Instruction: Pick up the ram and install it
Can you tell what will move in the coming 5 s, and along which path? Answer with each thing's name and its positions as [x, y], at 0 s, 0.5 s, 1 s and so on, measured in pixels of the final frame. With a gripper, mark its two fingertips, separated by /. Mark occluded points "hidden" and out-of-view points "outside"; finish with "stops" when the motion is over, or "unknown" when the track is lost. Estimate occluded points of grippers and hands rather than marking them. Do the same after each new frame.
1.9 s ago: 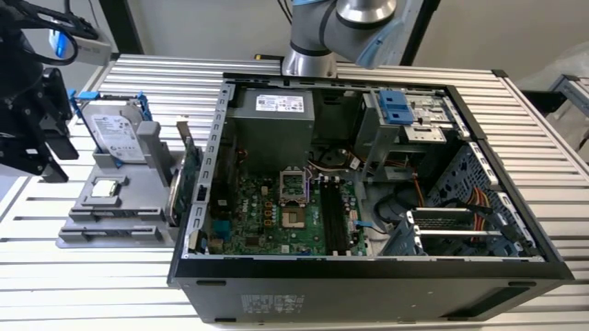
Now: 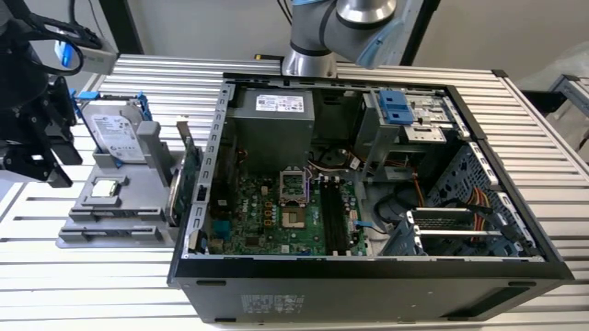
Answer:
black robot gripper: [69, 185]/[80, 163] [71, 186]/[81, 164] [72, 188]/[82, 166] [73, 190]/[83, 167] [75, 192]/[85, 169] [76, 193]/[86, 170] [78, 195]/[87, 172] [79, 197]/[88, 174] [80, 198]/[89, 175] [81, 199]/[91, 177] [83, 201]/[92, 178]

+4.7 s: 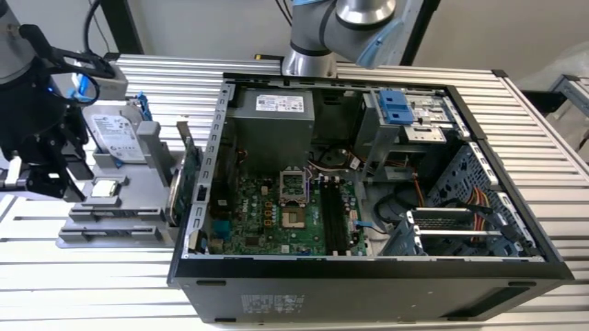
black robot gripper: [82, 200]/[91, 177] [83, 201]/[93, 179] [84, 203]/[94, 181] [85, 204]/[95, 182] [87, 204]/[96, 182] [88, 205]/[98, 183] [90, 205]/[99, 183] [91, 207]/[100, 185] stops

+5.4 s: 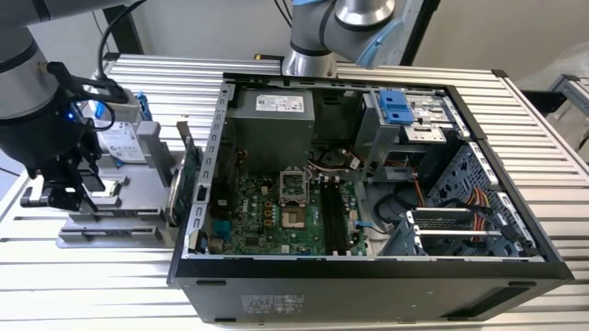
black robot gripper: [95, 211]/[103, 189] [96, 212]/[104, 191] [97, 213]/[105, 192] [98, 214]/[106, 193] [99, 215]/[106, 194] [99, 216]/[107, 195] [100, 217]/[108, 196] [101, 218]/[109, 197] [102, 220]/[110, 199] stops

